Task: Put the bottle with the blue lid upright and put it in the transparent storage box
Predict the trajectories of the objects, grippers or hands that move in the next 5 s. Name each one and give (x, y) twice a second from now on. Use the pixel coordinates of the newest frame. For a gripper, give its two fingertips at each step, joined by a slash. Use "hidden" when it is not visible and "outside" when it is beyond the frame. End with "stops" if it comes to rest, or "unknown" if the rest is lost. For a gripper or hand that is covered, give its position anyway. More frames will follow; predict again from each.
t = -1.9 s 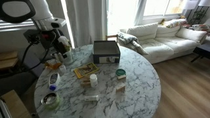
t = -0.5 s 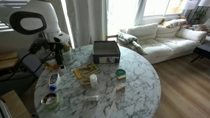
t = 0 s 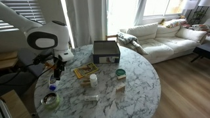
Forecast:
gripper: (59, 80)/(63, 71) (59, 79)/(63, 70) (58, 76)/(64, 67) (51, 81)/(59, 72) (50, 81)/(58, 73) (47, 85)/(56, 77) (47, 86)/(57, 77) (51, 85)/(60, 77) (53, 86)/(62, 78) (55, 83)/(64, 75) (54, 85)/(62, 76)

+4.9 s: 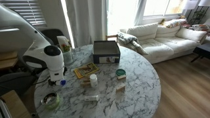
white bottle with blue lid: (56, 79) (56, 79) (56, 79) (56, 79) (57, 78) (59, 76) (62, 76) (64, 76) (65, 75) (68, 78) (73, 80)
gripper: (55, 84)/(63, 75) (56, 85)/(63, 75) (57, 86)/(64, 77) (58, 86)/(64, 79) (59, 84)/(64, 78) (60, 83)/(65, 77) (59, 80)/(65, 76) (64, 78)/(70, 73) (67, 77)/(72, 73) (65, 76)/(72, 70) (64, 73)/(71, 67)

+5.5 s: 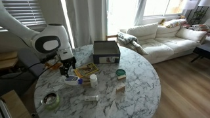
white bottle with blue lid: (73, 80) (73, 80) (73, 80) (72, 80) (71, 80) (68, 77) (65, 75) (63, 75) (61, 75) (62, 75) (64, 75)
gripper: (68, 77)/(74, 69) (71, 80)/(76, 71) (74, 84)/(77, 74) (77, 86)/(81, 76) (76, 85)/(79, 79) (74, 82)/(76, 76) (70, 76)/(72, 71) (67, 76)/(70, 71) (66, 75)/(69, 70) (65, 76)/(67, 71) (68, 74)/(71, 69)

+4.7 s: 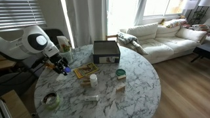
white bottle with blue lid: (63, 75) (66, 75) (68, 75) (68, 75) (69, 75) (70, 75) (70, 75) (70, 75) (70, 75) (70, 75) (69, 71)
gripper: (66, 75)/(69, 70) (69, 74)/(72, 69) (71, 73)/(73, 68) (70, 73)/(74, 67) (70, 71)/(74, 65) (72, 69)/(74, 62) (72, 70)/(74, 65) (71, 71)/(73, 66) (69, 72)/(74, 66) (67, 74)/(74, 68) (69, 73)/(72, 70)

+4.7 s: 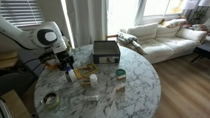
white bottle with blue lid: (71, 75) (68, 68) (65, 60) (65, 57) (62, 47) (54, 39) (48, 41) (51, 44) (55, 44) (57, 47) (58, 49)
gripper: (68, 74)/(73, 69) (68, 71)/(72, 67) (65, 58)/(66, 56) (65, 55)/(65, 53) (63, 44)/(61, 42) (55, 36)/(52, 35) (49, 38)/(44, 37) (53, 39)/(49, 40) (56, 40)/(52, 41) (57, 43)/(54, 44) (59, 45)/(56, 45)

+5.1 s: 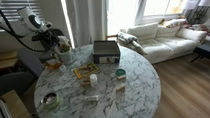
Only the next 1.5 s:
white bottle with blue lid: (59, 49) (63, 45) hidden hidden
gripper: (60, 45)/(56, 46) (62, 42)/(55, 43) (61, 37)/(52, 38) (58, 34)/(47, 33)

